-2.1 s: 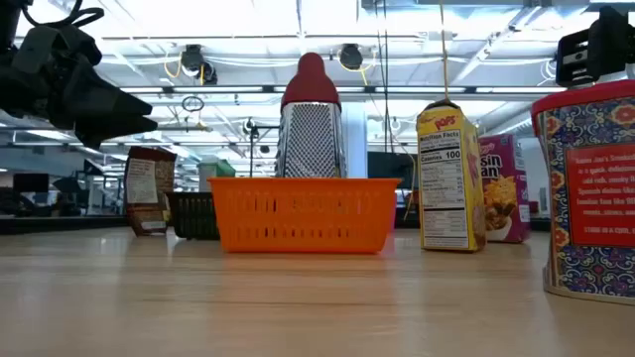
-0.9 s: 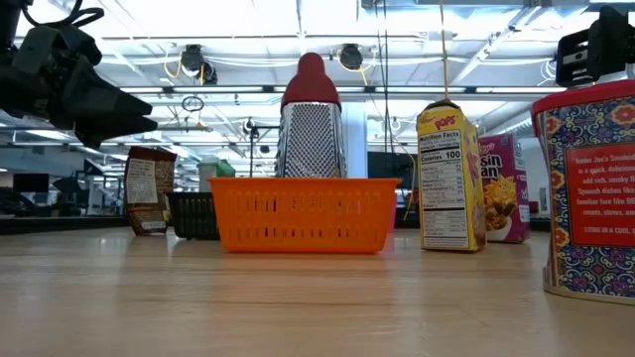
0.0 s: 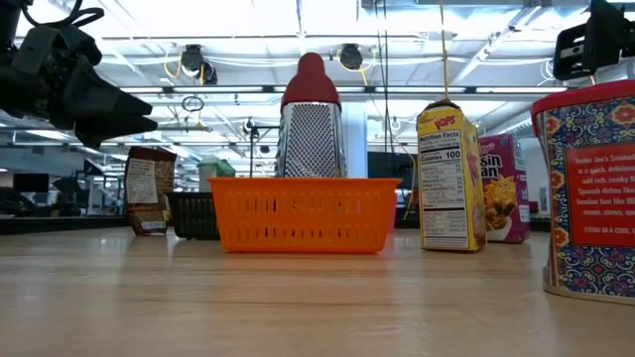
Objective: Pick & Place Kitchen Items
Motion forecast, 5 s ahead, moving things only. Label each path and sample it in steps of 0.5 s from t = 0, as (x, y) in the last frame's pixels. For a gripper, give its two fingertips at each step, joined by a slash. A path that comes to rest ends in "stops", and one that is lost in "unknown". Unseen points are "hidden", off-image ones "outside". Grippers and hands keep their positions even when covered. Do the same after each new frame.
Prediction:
purple Raisin Bran cereal box: (500, 188) (500, 188) (500, 188) (500, 188) (500, 188) (501, 188) (502, 188) (502, 188) (502, 188) (505, 187) (476, 158)
robot's right gripper: outside/(598, 18) (545, 41)/(519, 58) (503, 91)/(499, 99) (491, 105)/(488, 112) (490, 106)/(487, 114) (494, 120)/(492, 128) (495, 151)/(497, 156) (490, 156)/(495, 162) (492, 163)/(495, 167) (490, 159)/(492, 162) (477, 125)/(477, 127)

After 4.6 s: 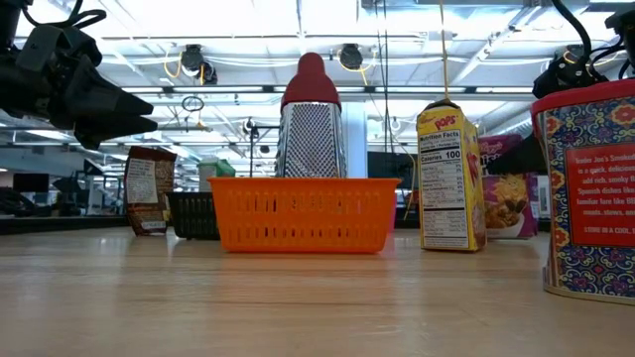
purple Raisin Bran cereal box: (506, 186) (469, 151) (431, 115) (398, 114) (376, 132) (369, 158) (367, 179) (365, 193) stops
robot's right gripper: (491, 159)/(491, 162) (470, 111)/(471, 114) (432, 90)/(433, 93) (397, 95)/(399, 97) (376, 115)/(379, 116) (367, 140)/(371, 141) (371, 152)/(375, 153) (365, 164)/(370, 165) (363, 166)/(374, 169) (360, 166)/(376, 169) (356, 157)/(375, 161)

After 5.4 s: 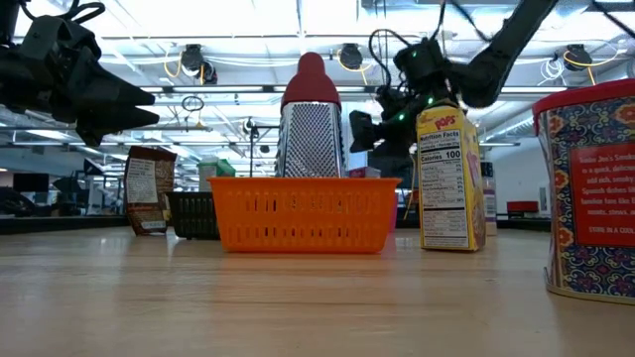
robot's right gripper: (360, 142)/(378, 145) (409, 124)/(428, 126) (428, 132)/(451, 134) (439, 149)/(463, 149) (443, 155)/(468, 156) (443, 153)/(467, 153) (444, 159)/(469, 160) (444, 170)/(467, 169) (446, 167)/(456, 167) (428, 136)/(435, 137) (406, 114)/(413, 116)

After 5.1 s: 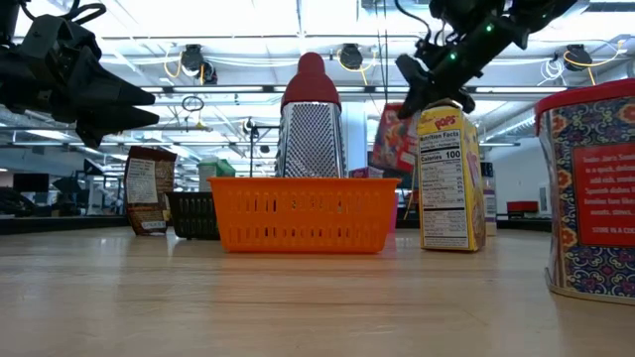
red cereal box: (399, 138) (390, 150) (382, 162) (373, 175) (375, 180) (372, 187) (369, 195) stops
robot's right gripper: (401, 109)/(407, 111) (383, 98)/(388, 101) (374, 131)/(381, 133) (378, 152)/(385, 153) (378, 155)/(386, 156) (372, 151)/(384, 153) (374, 132)/(386, 133) (418, 115)/(427, 116) (459, 127)/(466, 126) (470, 145)/(478, 143) (469, 159)/(478, 156)

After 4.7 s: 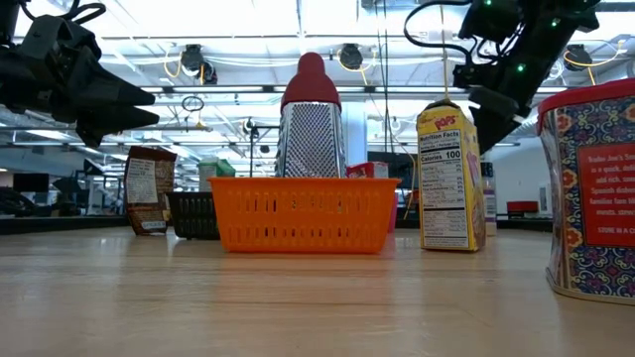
spice bottle with black cap and purple label: (482, 199) (480, 199) (477, 198) (482, 199) (482, 199) (482, 199) (502, 212) (517, 219) (522, 219) stops
robot's right gripper: (470, 148)/(478, 145) (465, 164)/(475, 160) (455, 157)/(464, 154) (465, 146)/(477, 141) (470, 152)/(483, 150) (467, 151)/(481, 151) (469, 170)/(481, 170) (472, 170)/(484, 168) (494, 152)/(504, 149) (515, 166)/(540, 164) (524, 177)/(556, 174)

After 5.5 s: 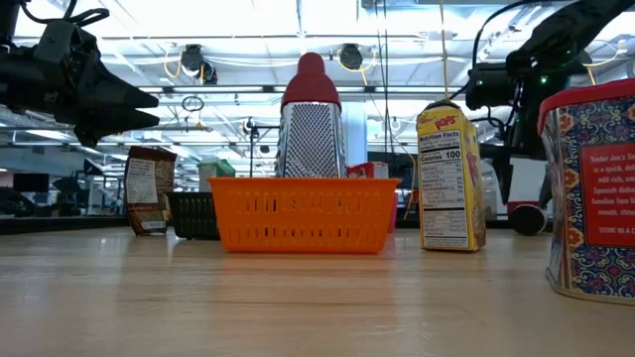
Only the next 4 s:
spice bottle with black cap and purple label: (526, 219) (530, 220) (532, 220) (525, 219) (470, 161) (413, 72) (397, 15) hidden hidden
robot's left gripper: (159, 119)/(158, 102) (159, 119)/(158, 102) (159, 119)/(158, 102) (162, 94)/(154, 71) (175, 42)/(167, 18) outside outside outside outside
robot's right gripper: (506, 192)/(538, 195) (520, 209)/(555, 213) (538, 225)/(568, 227) (523, 216)/(548, 218) (457, 151)/(474, 161) (415, 62)/(424, 83) (406, 3)/(408, 33) outside/(409, 8) outside/(404, 15)

